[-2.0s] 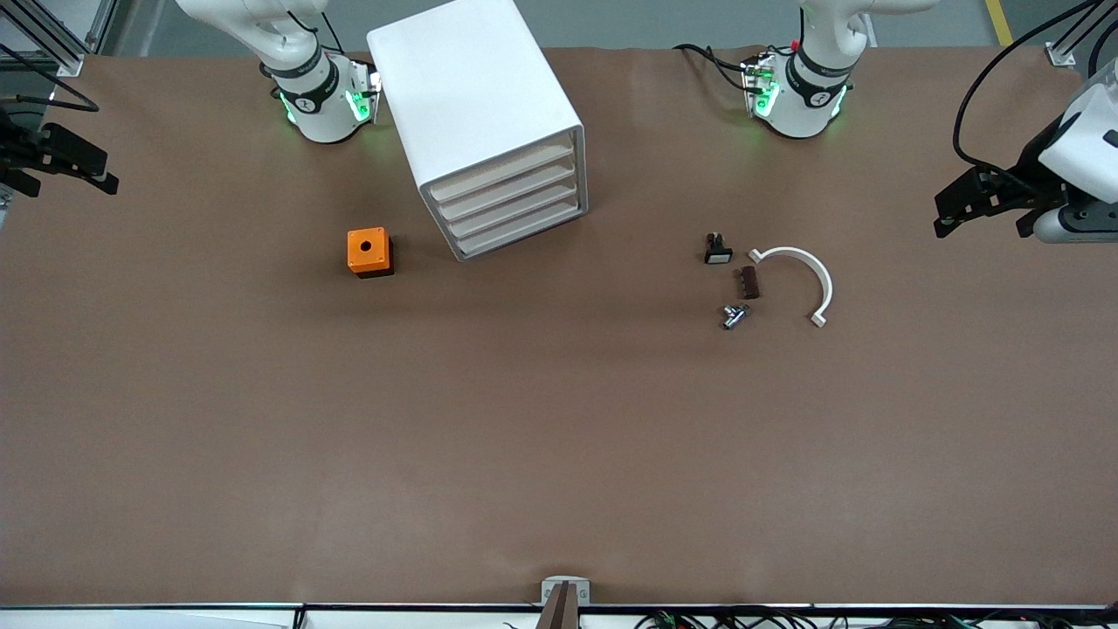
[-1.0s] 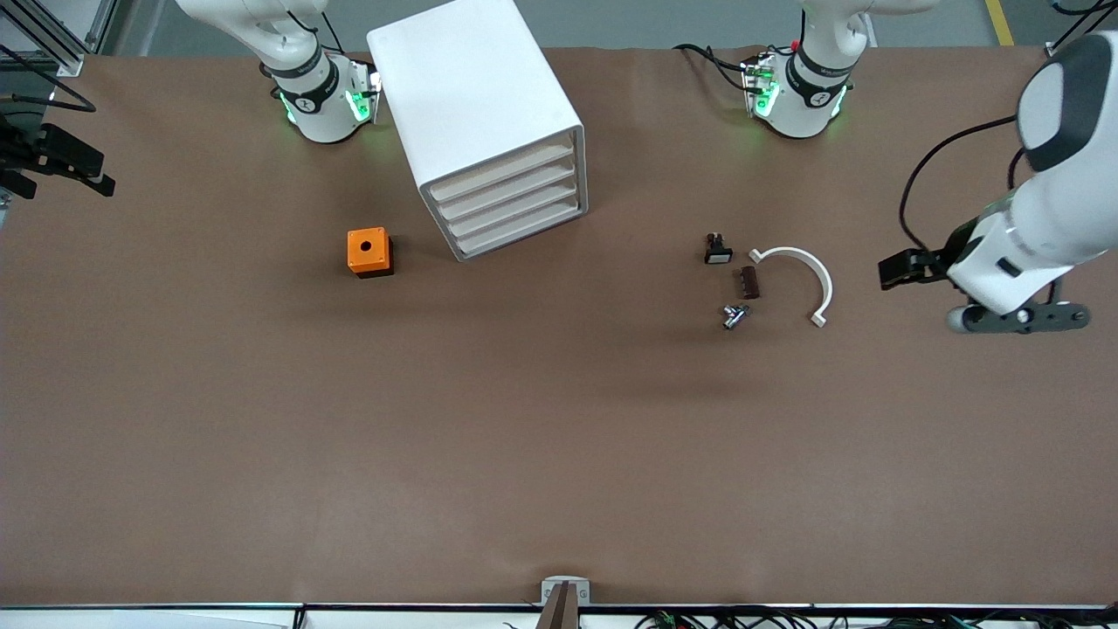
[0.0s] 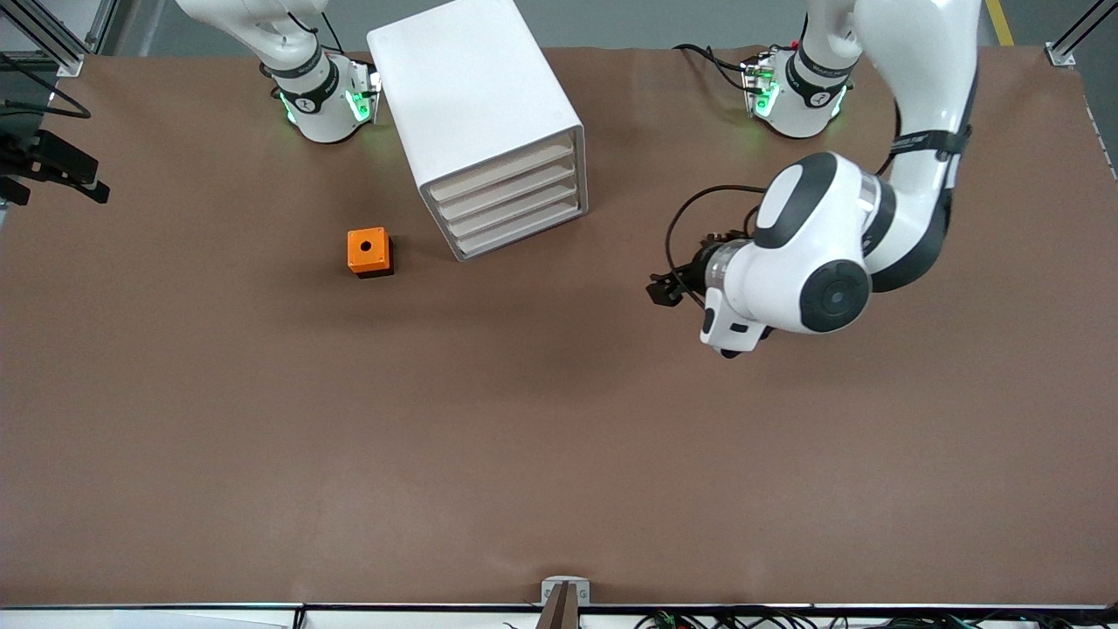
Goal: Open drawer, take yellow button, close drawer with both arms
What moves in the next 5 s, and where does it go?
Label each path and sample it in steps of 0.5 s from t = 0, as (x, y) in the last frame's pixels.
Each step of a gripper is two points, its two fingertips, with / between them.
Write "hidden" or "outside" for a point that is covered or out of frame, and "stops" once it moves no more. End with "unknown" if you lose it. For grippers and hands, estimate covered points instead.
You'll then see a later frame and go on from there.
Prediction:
white drawer: (477, 103) (477, 103) (477, 103) (477, 103) (477, 103) (477, 103) (477, 103) (481, 111) (498, 150) (507, 171) (516, 192)
yellow button with black body: hidden hidden hidden hidden hidden hidden hidden hidden (516, 167) (522, 188) (529, 209)
robot's left gripper: (654, 279)/(699, 246) (583, 259)/(609, 211) (560, 218)/(570, 173) (555, 204)/(557, 171) (542, 179)/(544, 153) (537, 151)/(538, 134) (539, 145)/(539, 140) (542, 148)/(542, 145) (557, 176)/(557, 172) (569, 208)/(569, 203) (579, 228)/(579, 221)
robot's right gripper: (33, 200)/(106, 198) (78, 249)/(145, 248) (76, 272)/(141, 271) (81, 272)/(146, 271) (88, 269)/(150, 272) (92, 269)/(156, 274) (121, 264)/(180, 280) (169, 257)/(223, 283) (272, 239)/(320, 275) (384, 220)/(428, 258) (473, 200)/(513, 238)

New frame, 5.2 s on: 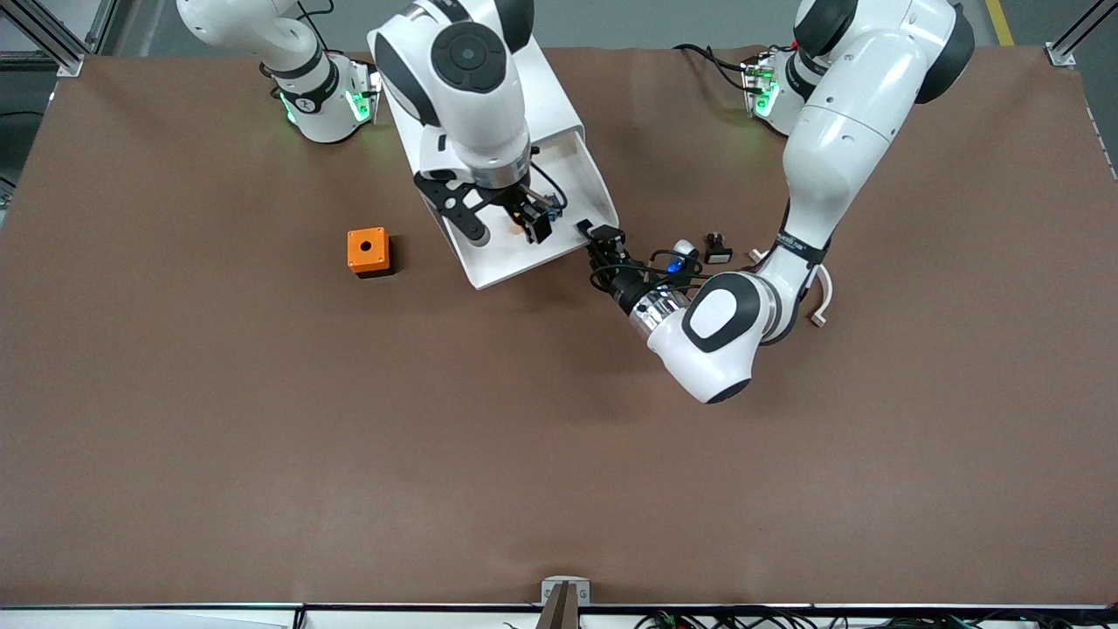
white drawer: (519, 199) (519, 199) (519, 199) (519, 199) (519, 199) (519, 199) (519, 199) (519, 199) (519, 199) (517, 195) (507, 175)
yellow button with black body: (531, 217) (531, 217) (531, 217) (533, 216) (529, 217) (499, 229) (422, 268) (307, 328) (257, 352) (240, 358) (243, 358)
robot's left gripper: (580, 231)/(580, 222) (575, 247)/(582, 216) (582, 273)/(603, 227) (600, 296)/(633, 251) (605, 312)/(642, 270) (603, 337)/(644, 303) (572, 327)/(619, 301) (555, 311)/(604, 291) (543, 300)/(592, 282) (526, 280)/(574, 262) (509, 256)/(558, 238)
robot's right gripper: (492, 199)/(531, 236) (515, 193)/(551, 230) (519, 197)/(554, 233) (526, 194)/(557, 227) (535, 198)/(556, 219) (535, 208)/(550, 225) (433, 246)/(454, 261) (306, 306)/(329, 315) (255, 332)/(277, 337) (237, 339)/(257, 342) (246, 340)/(266, 343)

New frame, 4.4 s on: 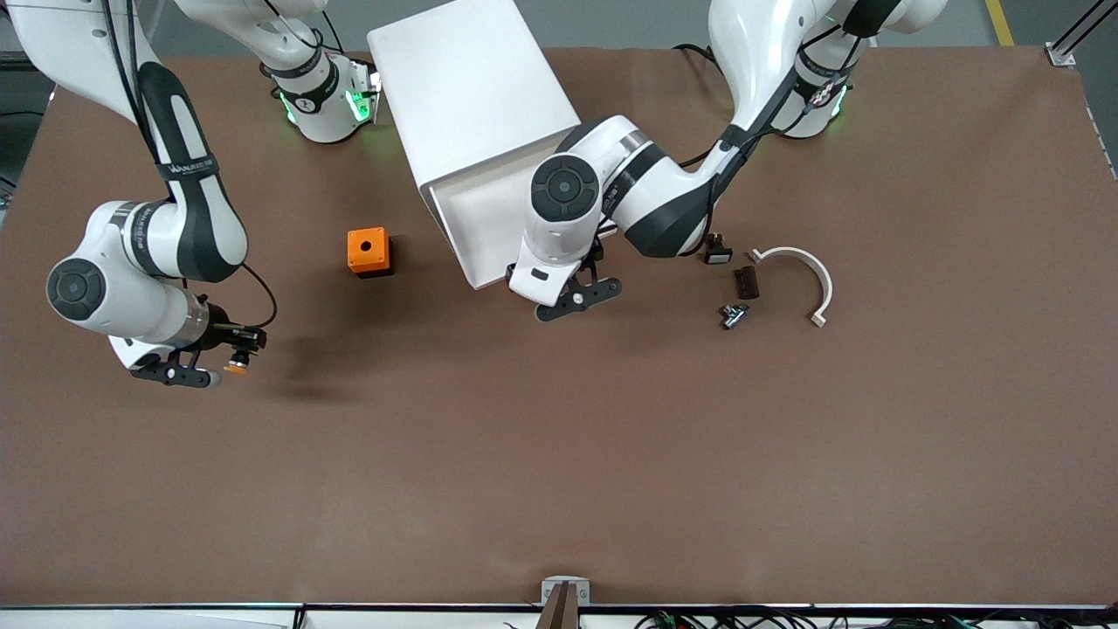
white drawer: (519, 199) (510, 181) (497, 150) (484, 119) (477, 103) stops
robot's left gripper: (528, 285)/(577, 267) (512, 261)/(561, 243) (495, 228)/(544, 212) (487, 205)/(534, 190) (483, 196)/(530, 180) (480, 191)/(527, 175) (499, 230)/(549, 211) (607, 256)/(667, 240) (738, 268)/(802, 259) (851, 258)/(918, 259) (910, 233)/(978, 237)
robot's right gripper: (241, 339)/(261, 342) (244, 340)/(264, 343) (244, 345)/(264, 346) (235, 347)/(254, 349) (219, 348)/(262, 351) (176, 329)/(228, 332) (106, 296)/(169, 298) (80, 297)/(148, 299) (62, 264)/(134, 265) (43, 209)/(116, 212) (23, 214)/(95, 218)

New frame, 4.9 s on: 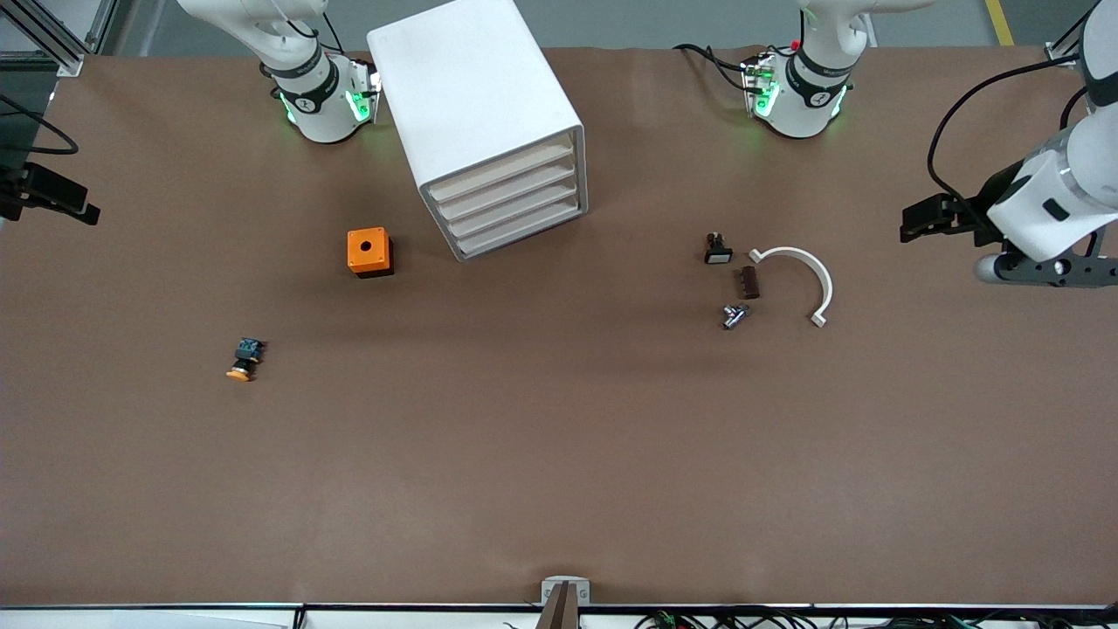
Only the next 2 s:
robot's left gripper: (903, 236)/(971, 240) (917, 234)/(985, 237) (946, 236)/(1019, 236) (944, 236)/(1018, 234) (952, 234)/(1027, 234)

